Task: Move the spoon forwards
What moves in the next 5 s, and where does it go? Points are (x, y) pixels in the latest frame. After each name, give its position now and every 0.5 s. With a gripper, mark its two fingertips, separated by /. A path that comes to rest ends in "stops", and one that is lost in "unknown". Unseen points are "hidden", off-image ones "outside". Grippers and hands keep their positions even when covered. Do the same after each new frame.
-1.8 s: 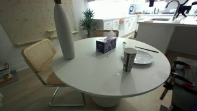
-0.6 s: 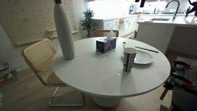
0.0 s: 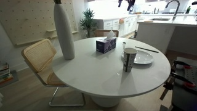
gripper: (127, 11)/(119, 7) (122, 13)/(113, 10) (124, 19)/(115, 16) (129, 26)/(120, 24) (134, 31)/(126, 29) (133, 33)/(125, 32) (132, 39)/(124, 38) (129, 42)/(122, 40) (126, 44)/(119, 42) (126, 46)/(118, 45) (126, 46)/(119, 45)

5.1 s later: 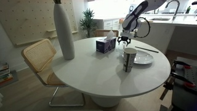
metal spoon: (124, 46) (124, 46) (124, 46) (123, 46) (123, 45) (121, 40) (122, 33) (132, 28) (137, 30) (137, 35) (140, 40)
gripper: (126, 46)/(119, 45) (127, 48)/(120, 47) (125, 48)/(121, 47) (123, 47)/(122, 47) (123, 47)/(122, 47) (122, 42)/(121, 42) (123, 34)/(122, 34) (135, 28)/(135, 28) (140, 30)/(140, 30) (141, 36)/(141, 36) (142, 42)/(142, 43)

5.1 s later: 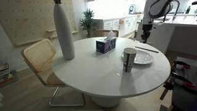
metal spoon: (141, 42) (152, 42) (153, 41) (150, 44) (149, 47) (149, 49) (148, 49) (148, 50) (148, 51) stops
gripper: (145, 43)/(144, 43) (157, 44)/(157, 44) (157, 40)/(157, 40) (154, 44)/(154, 44) (153, 49)/(153, 49) (151, 50)/(151, 50) (151, 50)/(151, 50) (151, 50)/(151, 51) (152, 51)/(151, 52) (152, 49)/(151, 52) (153, 44)/(151, 47)

